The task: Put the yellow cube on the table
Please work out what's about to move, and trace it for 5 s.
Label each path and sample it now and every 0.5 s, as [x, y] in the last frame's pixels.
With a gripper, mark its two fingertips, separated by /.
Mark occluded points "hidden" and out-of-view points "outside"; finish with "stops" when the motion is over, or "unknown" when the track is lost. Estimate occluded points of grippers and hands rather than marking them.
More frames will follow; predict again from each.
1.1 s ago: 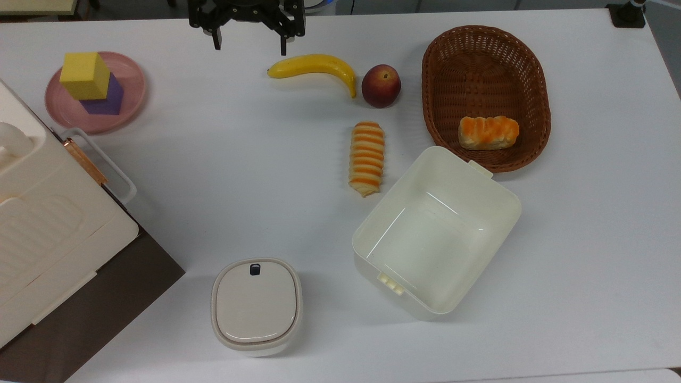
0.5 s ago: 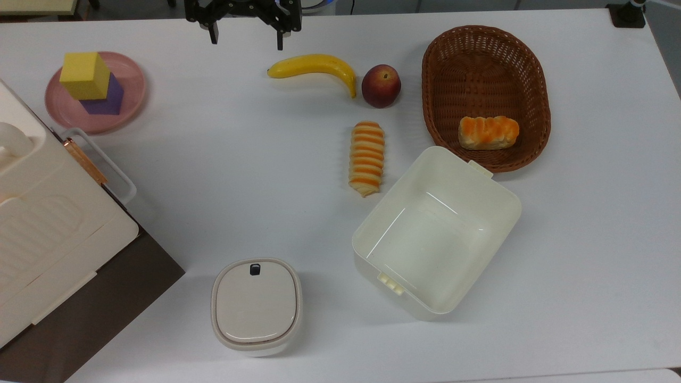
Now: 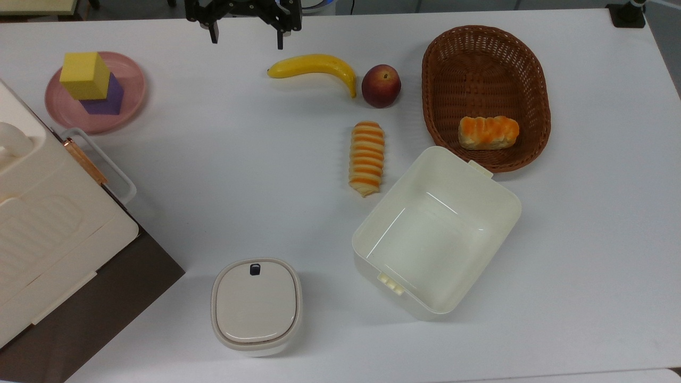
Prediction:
robot gripper: [214, 43]/[280, 49] [218, 43]/[283, 49] [222, 46]/[287, 52] [225, 48]/[290, 53] [226, 51]/[290, 56] [173, 39]/[237, 44] [78, 18]/[139, 23] [29, 20]/[86, 26] [38, 57]/[92, 61] [43, 61]/[95, 65] [48, 61]/[99, 64]

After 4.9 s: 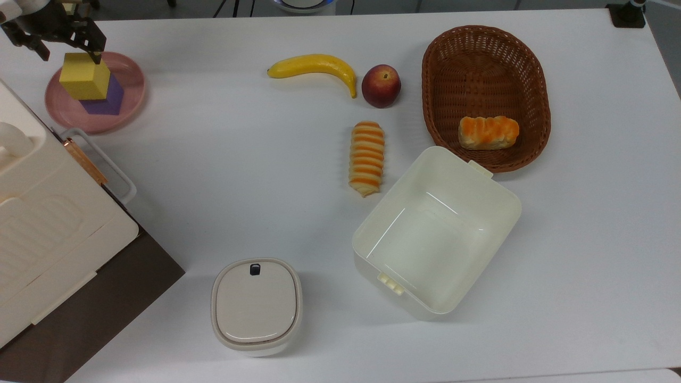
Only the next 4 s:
yellow cube: [85, 76] [85, 76] [86, 75] [106, 76] [164, 94] [250, 129] [284, 142] stops
robot gripper: [46, 60]/[98, 63] [60, 69]/[106, 72] [63, 69]/[104, 74] [82, 69]/[124, 74] [143, 87]/[184, 92] [232, 122]/[268, 125] [255, 138]/[303, 139] [236, 84]/[297, 87] [225, 36]/[290, 42]

